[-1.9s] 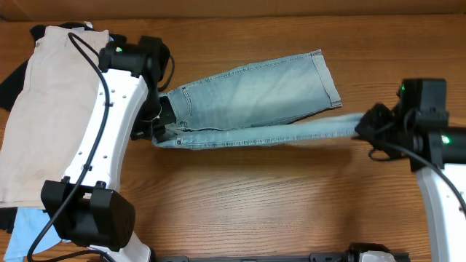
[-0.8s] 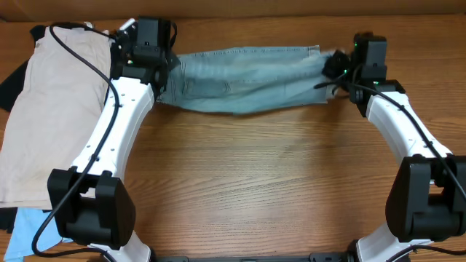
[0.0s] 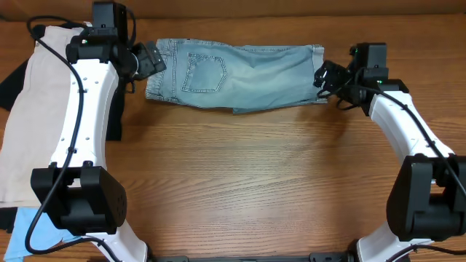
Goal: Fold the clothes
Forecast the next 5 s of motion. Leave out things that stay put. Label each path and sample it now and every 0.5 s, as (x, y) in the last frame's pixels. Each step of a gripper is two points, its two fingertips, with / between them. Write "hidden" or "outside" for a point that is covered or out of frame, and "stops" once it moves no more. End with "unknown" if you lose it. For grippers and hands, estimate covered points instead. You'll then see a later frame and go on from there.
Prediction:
light blue denim shorts: (237, 75) (237, 75) (240, 78) (256, 93) (263, 103) (263, 103) (261, 105) (253, 111) stops
robot's left gripper: (124, 80)/(158, 65) (125, 86)/(160, 74) (126, 89)/(160, 77) (125, 96)/(161, 84) (145, 80)/(180, 78) (163, 66)/(193, 75) (155, 96)/(181, 100) (142, 124)/(175, 125) (149, 113)/(182, 115) (151, 97)/(181, 102) (154, 97)/(182, 102)
robot's right gripper: (316, 74)/(343, 88) (311, 93)/(330, 102) (319, 100)/(320, 100) (344, 132)/(344, 132) (333, 123)/(358, 138) (321, 106)/(348, 116) (319, 105)/(346, 114) (319, 105)/(346, 114) (316, 114)/(335, 118) stops

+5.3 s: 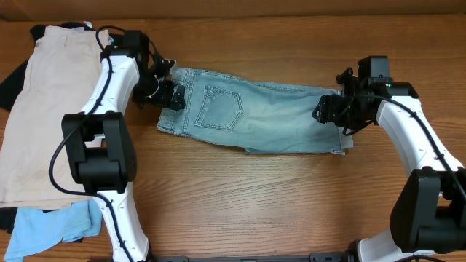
light blue denim shorts: (253, 112) (253, 114) (245, 111) (237, 102) (256, 103) (277, 111) (274, 108) (274, 108) (274, 108) (287, 103) (351, 79)
robot's left gripper: (156, 100)/(183, 106) (175, 109)/(180, 110) (171, 98)/(172, 98) (171, 74)/(171, 74) (225, 74)/(226, 74) (277, 81)/(281, 82) (270, 83)/(302, 98) (211, 69)/(245, 77) (167, 66)/(202, 67) stops
robot's right gripper: (314, 115)/(334, 120) (314, 111)/(334, 115) (324, 104)/(324, 104) (313, 132)/(313, 132) (309, 135)/(309, 135) (309, 135)/(309, 135) (320, 113)/(334, 122) (314, 101)/(339, 116) (302, 118)/(321, 129) (301, 111)/(304, 113) (356, 74)/(357, 77)

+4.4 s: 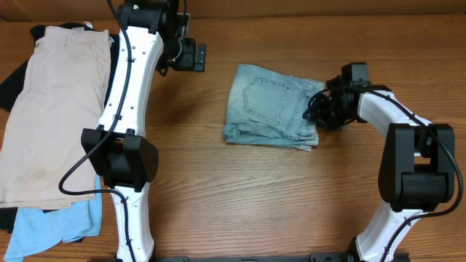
light blue denim shorts: (274, 108) (338, 83) (388, 61) (383, 49) stops
robot's right gripper: (304, 116)/(309, 119) (332, 77)/(334, 79) (412, 85)/(412, 90) (404, 61)/(402, 75) (446, 36)/(443, 66) (431, 54)/(459, 58) (409, 49)/(440, 51) (347, 61)/(395, 43) (330, 123)/(376, 104) (317, 155)/(355, 139) (314, 159)/(351, 144)

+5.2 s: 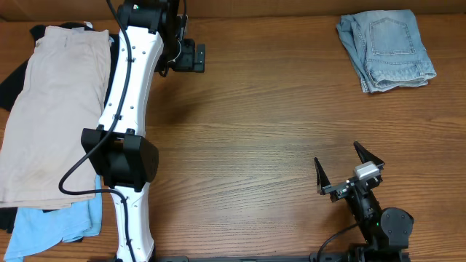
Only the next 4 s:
robot's left gripper: (166, 69)/(201, 69) (166, 68)/(201, 69) (148, 57)/(193, 60) (110, 122)/(153, 118) (120, 131)/(163, 137) (129, 152)/(169, 157) stops

